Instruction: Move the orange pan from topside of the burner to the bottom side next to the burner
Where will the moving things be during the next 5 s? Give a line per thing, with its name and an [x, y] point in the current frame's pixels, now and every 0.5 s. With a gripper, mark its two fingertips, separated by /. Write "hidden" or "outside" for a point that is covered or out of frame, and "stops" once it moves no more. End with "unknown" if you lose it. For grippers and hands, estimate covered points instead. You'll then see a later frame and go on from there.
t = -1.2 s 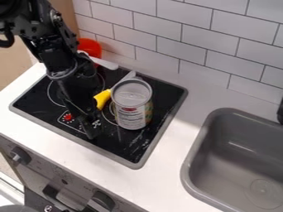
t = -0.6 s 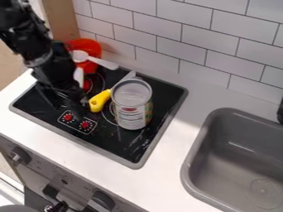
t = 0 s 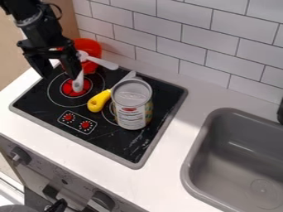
orange pan with grey handle: [80, 59] [80, 59] [80, 59] [79, 59] [71, 62] [62, 66] [52, 70] [57, 89] [73, 119] [96, 134] [101, 141]
white plastic spoon: [92, 60] [92, 60] [92, 60] [92, 60] [82, 63] [70, 67] [58, 71] [61, 92] [74, 125] [95, 144] [103, 151]
tin can with label: [132, 104] [132, 104] [132, 104] [132, 104] [132, 104] [132, 104] [132, 104] [133, 104] [133, 104] [139, 103] [140, 102]
black robot gripper: [46, 78]/[75, 79] [55, 77]/[84, 77] [64, 84]/[95, 84] [70, 91]/[90, 91] [57, 92]/[73, 95] [40, 92]/[56, 99] [23, 91]/[39, 103] [17, 109]/[31, 124] [20, 139]/[29, 158] [40, 154]/[50, 172] [49, 163]/[59, 181]

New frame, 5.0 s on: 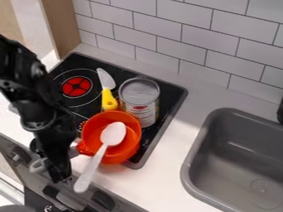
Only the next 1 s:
orange pan with grey handle: [101, 141] [100, 145] [99, 146]
white plastic spoon: [103, 151] [97, 156] [96, 159]
black robot gripper: [49, 163]/[59, 181] [53, 169]/[63, 185] [48, 154]/[64, 180]

